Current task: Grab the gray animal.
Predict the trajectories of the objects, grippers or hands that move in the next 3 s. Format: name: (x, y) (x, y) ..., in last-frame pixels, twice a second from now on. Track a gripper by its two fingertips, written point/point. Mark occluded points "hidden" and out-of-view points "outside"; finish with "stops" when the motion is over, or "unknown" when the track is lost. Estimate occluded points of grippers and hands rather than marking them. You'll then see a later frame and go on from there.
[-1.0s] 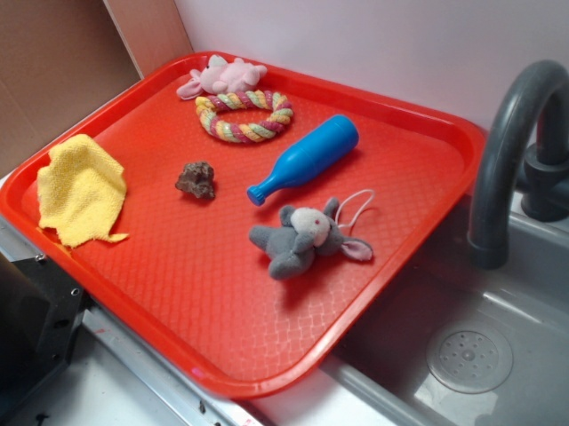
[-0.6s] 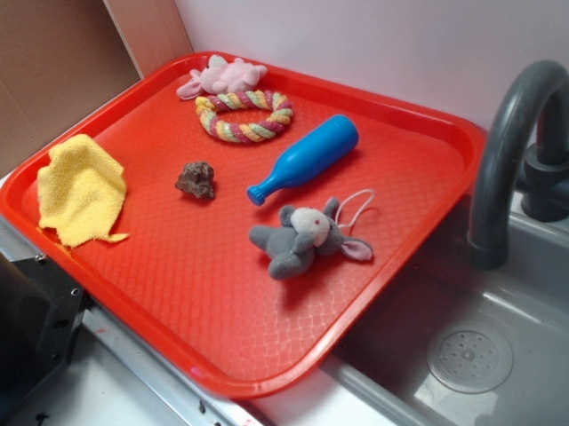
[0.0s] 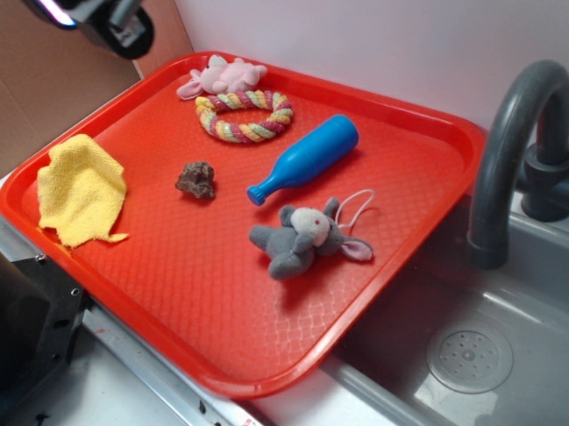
gray plush animal: (304, 241) (304, 241) (304, 241) (295, 233) (281, 222) (219, 148) (158, 74)
robot's right gripper: (89, 24)/(137, 43) (242, 102)/(289, 133) (299, 184)/(345, 223) (272, 235)/(313, 281) (263, 243)/(303, 290) (270, 246)/(298, 276) (190, 153)/(219, 170)

